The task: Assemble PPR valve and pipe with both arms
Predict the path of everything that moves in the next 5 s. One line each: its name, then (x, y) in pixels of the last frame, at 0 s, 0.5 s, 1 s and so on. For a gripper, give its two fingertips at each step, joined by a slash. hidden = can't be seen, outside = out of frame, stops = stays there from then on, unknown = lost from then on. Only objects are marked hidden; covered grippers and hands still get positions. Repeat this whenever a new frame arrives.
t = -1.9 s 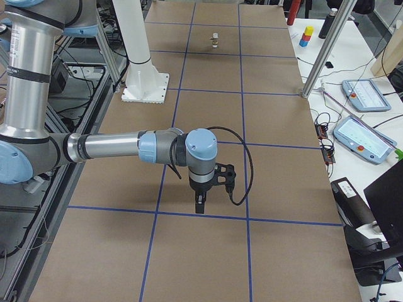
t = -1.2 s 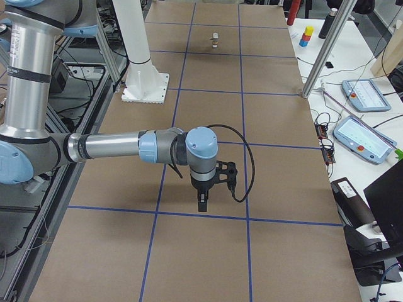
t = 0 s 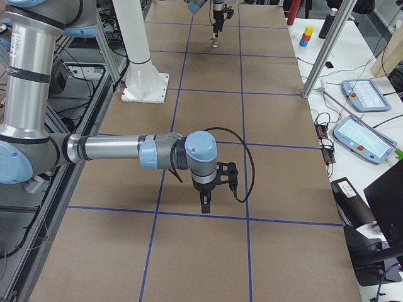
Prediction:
white PPR valve with brass body: (215, 40) (215, 40) (215, 40) (215, 39) (214, 46) (209, 62) (214, 70) (219, 78) (224, 86) stops
robot's left gripper: (218, 34)/(214, 39) (215, 37)/(211, 43) (214, 38)/(210, 43) (213, 38)/(211, 41) (212, 44)/(211, 47) (207, 62)/(207, 66) (217, 84)/(218, 88) (219, 87)/(220, 92) (222, 85)/(223, 89) stops

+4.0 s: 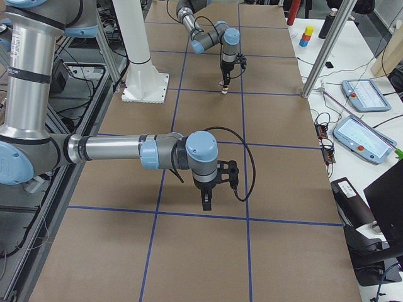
small metal pipe fitting: hidden hidden hidden hidden (203, 161) (203, 161) (203, 161) (203, 161) (203, 161) (208, 154) (215, 144)
robot's left gripper: (222, 85)/(223, 89) (223, 84)/(223, 88) (222, 83)/(223, 88) (222, 78)/(224, 87) (220, 61)/(219, 68) (220, 37)/(215, 44) (224, 28)/(218, 36) stops
robot's right gripper: (207, 184)/(208, 206) (207, 183)/(208, 206) (207, 184)/(208, 206) (207, 184)/(208, 206) (211, 173)/(211, 194) (213, 157)/(212, 176) (211, 150)/(209, 166) (208, 150)/(207, 165) (205, 152)/(205, 165) (205, 156)/(205, 161) (212, 145)/(211, 149)

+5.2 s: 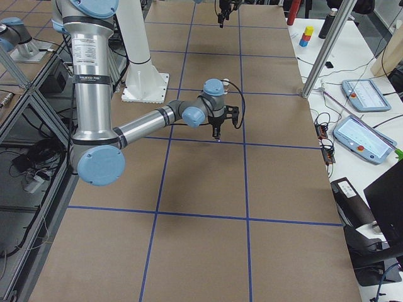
small metal pipe fitting: (218, 139) (221, 107) (223, 86) (224, 76) stops
robot's left gripper: (224, 22)/(219, 29) (230, 10)/(223, 16) stops
robot's right gripper: (218, 134)/(218, 138) (223, 101)/(222, 104) (224, 77)/(223, 80) (226, 73)/(224, 76) (227, 74)/(225, 76) stops

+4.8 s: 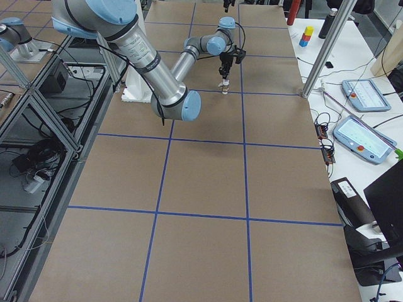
robot's left gripper: (229, 8)/(223, 14) (229, 8)/(223, 14) (229, 8)/(223, 14) (229, 8)/(223, 14) outside/(226, 6) outside outside outside stops
robot's right gripper: (227, 76)/(225, 79) (228, 73)/(223, 80) (228, 74)/(223, 81) (231, 69)/(225, 79) (239, 74)/(235, 85) (238, 102)/(237, 115) (235, 141)/(239, 155) (223, 185)/(230, 205) (204, 208)/(207, 231) (198, 209)/(199, 233) (201, 206)/(201, 229)

